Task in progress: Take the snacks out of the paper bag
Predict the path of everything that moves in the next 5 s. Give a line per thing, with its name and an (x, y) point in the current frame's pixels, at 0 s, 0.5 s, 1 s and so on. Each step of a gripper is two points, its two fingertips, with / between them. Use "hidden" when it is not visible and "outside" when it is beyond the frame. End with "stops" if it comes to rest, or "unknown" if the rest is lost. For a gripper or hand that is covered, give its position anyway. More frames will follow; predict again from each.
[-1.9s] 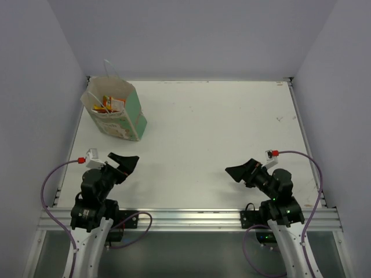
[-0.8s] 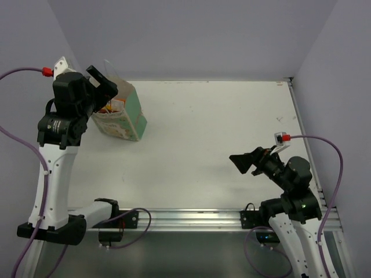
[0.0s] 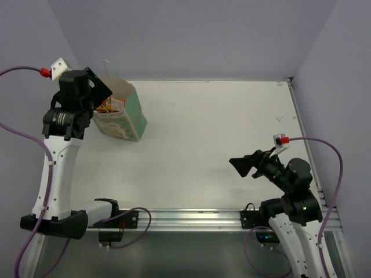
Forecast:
green paper bag: (116, 109) (117, 109) (132, 117) (154, 135) (165, 140) (172, 142) (172, 142) (172, 142) (172, 142) (173, 142) (176, 144)
red Doritos bag: hidden hidden (140, 109) (167, 129) (178, 138) (184, 144) (184, 144) (184, 144) (184, 144) (186, 145) (189, 148)
orange snack bag: (113, 106) (114, 105) (128, 109) (151, 128) (163, 135) (171, 139) (171, 139) (171, 139) (171, 139) (173, 140) (175, 142)
robot's left gripper: (85, 103)/(103, 88) (105, 91)/(105, 91) (147, 92)/(147, 92) (195, 119)/(195, 119) (187, 126)/(196, 121) (144, 110)/(160, 106) (144, 96)/(165, 97) (139, 104)/(160, 109) (153, 99)/(159, 101) (164, 103)/(164, 103) (165, 104)/(165, 104)
robot's right gripper: (230, 159)/(244, 156) (230, 159)/(244, 156) (230, 158)/(244, 155) (231, 156)/(244, 153) (231, 156)/(244, 153) (227, 156)/(239, 154) (232, 149)/(245, 146) (229, 149)/(242, 147) (230, 146)/(243, 144) (221, 131)/(233, 128) (199, 141)/(205, 145)

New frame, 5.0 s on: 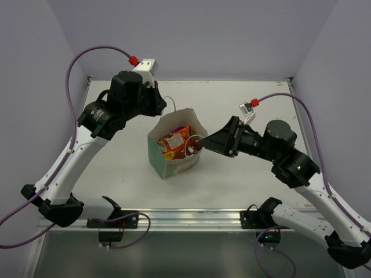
green paper bag: (176, 144) (182, 147) (186, 150) (187, 153) (186, 149) (192, 140) stops
red Doritos bag: (189, 148) (194, 153) (197, 157) (199, 159) (198, 145) (200, 130) stops
orange snack bag: (175, 142) (179, 145) (183, 148) (186, 150) (183, 146) (185, 138) stops
yellow M&M's packet: (170, 155) (177, 159) (183, 162) (187, 164) (188, 158) (196, 144) stops
purple snack pouch: (173, 136) (175, 139) (178, 141) (179, 144) (174, 145) (177, 140) stops
robot's left gripper: (165, 104)/(165, 104) (170, 110)/(170, 110) (175, 112)/(176, 112) (169, 118)/(169, 118) (169, 122)/(169, 122) (174, 122)/(174, 122) (179, 125)/(179, 125) (178, 126)/(178, 126) (171, 126)/(171, 126) stops
robot's right gripper: (199, 141)/(205, 145) (196, 152)/(206, 156) (212, 161)/(223, 165) (194, 144)/(210, 147) (199, 120)/(200, 120) (191, 99)/(193, 99) (202, 120)/(225, 118) (217, 129)/(241, 125) (190, 120)/(193, 120) (190, 119)/(191, 119) (195, 122)/(198, 120)

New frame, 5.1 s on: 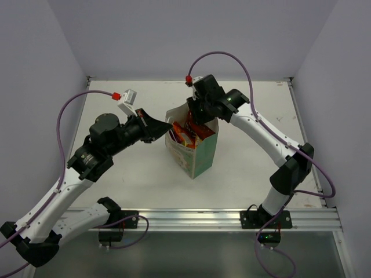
green paper bag: (192, 139) (192, 139) (192, 139) (194, 142) (215, 146) (194, 151) (155, 157) (154, 158) (154, 158) stops
red Doritos bag: (199, 128) (199, 130) (200, 130) (202, 123) (206, 107) (210, 86) (257, 85) (258, 120) (248, 133) (240, 132) (223, 139)
orange snack bag: (184, 136) (184, 136) (184, 137) (187, 142) (218, 145) (199, 151) (162, 162) (161, 162) (161, 162) stops
yellow M&M's packet: (197, 142) (197, 142) (197, 142) (196, 147) (228, 149) (204, 159) (164, 174) (163, 174) (164, 174) (165, 174) (167, 173)
purple snack pouch: (176, 138) (176, 138) (175, 139) (178, 140) (206, 145) (186, 146) (152, 153) (151, 153) (151, 153) (154, 152) (157, 152)
robot's left gripper: (171, 125)/(171, 125) (171, 125)/(171, 125) (172, 126)/(172, 126) (174, 126)/(174, 126) (175, 127)/(175, 127) (159, 122)/(159, 122) (141, 125)/(141, 125) (141, 125)/(141, 125) (142, 126)/(142, 126) (149, 125)/(149, 125) (150, 125)/(150, 125)
robot's right gripper: (193, 122)/(199, 119) (188, 123)/(196, 119) (192, 117)/(192, 117) (196, 107)/(197, 107) (197, 87)/(197, 87) (211, 67)/(211, 67) (263, 61)/(264, 61) (270, 110)/(271, 110) (245, 108)/(253, 108) (233, 102)/(253, 104) (187, 128)/(187, 128)

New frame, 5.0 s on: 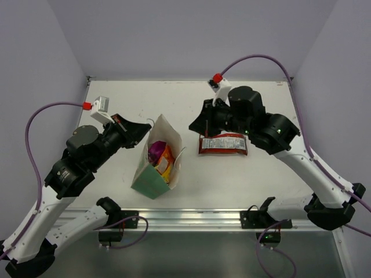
green paper bag: (157, 158) (163, 160) (172, 158) (177, 149) (177, 151) stops
orange snack bag: (164, 163) (168, 162) (173, 158) (173, 151) (174, 153) (173, 151) (172, 151) (172, 151) stops
yellow M&M's packet: (167, 173) (167, 173) hidden hidden (187, 155) (186, 154) (186, 155) (184, 157) hidden (181, 160) hidden
purple snack pouch: (157, 152) (161, 154) (164, 154) (162, 149) (162, 152) stops
robot's left gripper: (150, 125)/(150, 125) (156, 126)/(156, 126) (158, 127)/(158, 127) (160, 131)/(160, 131) (161, 135)/(161, 135) (156, 138)/(156, 138) (156, 138)/(156, 138) (157, 137)/(157, 137) (152, 138)/(152, 138) stops
robot's right gripper: (191, 126)/(191, 126) (161, 139)/(162, 138) (163, 155)/(163, 155) (169, 144)/(170, 144) (162, 138)/(162, 138) (171, 139)/(172, 139) (176, 144)/(176, 144) (178, 152)/(178, 152) (180, 156)/(181, 155) (179, 158)/(181, 157) (177, 162)/(184, 155)

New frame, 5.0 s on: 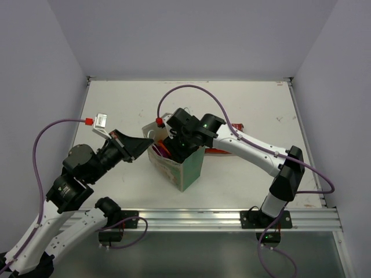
orange snack bag: (169, 152) (170, 152) (170, 152) (171, 152) (172, 152) (173, 151) (174, 148) (175, 129) (195, 94) (241, 88) (250, 126)
yellow M&M's packet: hidden hidden hidden hidden hidden hidden (185, 159) (189, 144) (206, 117) (247, 112) (255, 140)
robot's right gripper: (177, 162)/(184, 155) (179, 161)/(190, 151) (178, 162)/(190, 151) (178, 161)/(190, 150) (177, 161)/(189, 150) (176, 162)/(188, 152) (183, 156)/(183, 156) (181, 133)/(181, 133) (189, 104)/(189, 104) (263, 91)/(264, 91) (259, 135)/(260, 136)

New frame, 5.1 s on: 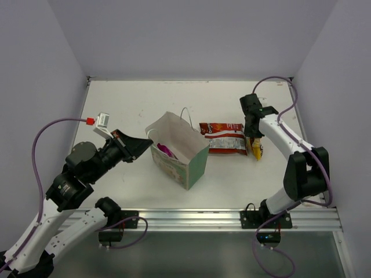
yellow M&M's packet: (257, 148) (267, 155) (271, 156) hidden (271, 156) (271, 156) hidden hidden hidden hidden hidden
robot's right gripper: (253, 136)/(257, 136) (243, 107)/(244, 107) (186, 120)/(186, 120) (174, 144)/(174, 144) (179, 154)/(180, 154) (186, 156)/(186, 156) (188, 158)/(189, 157) (188, 158)/(190, 156) (185, 158)/(189, 154) (184, 159)/(191, 152) (178, 164)/(189, 153)

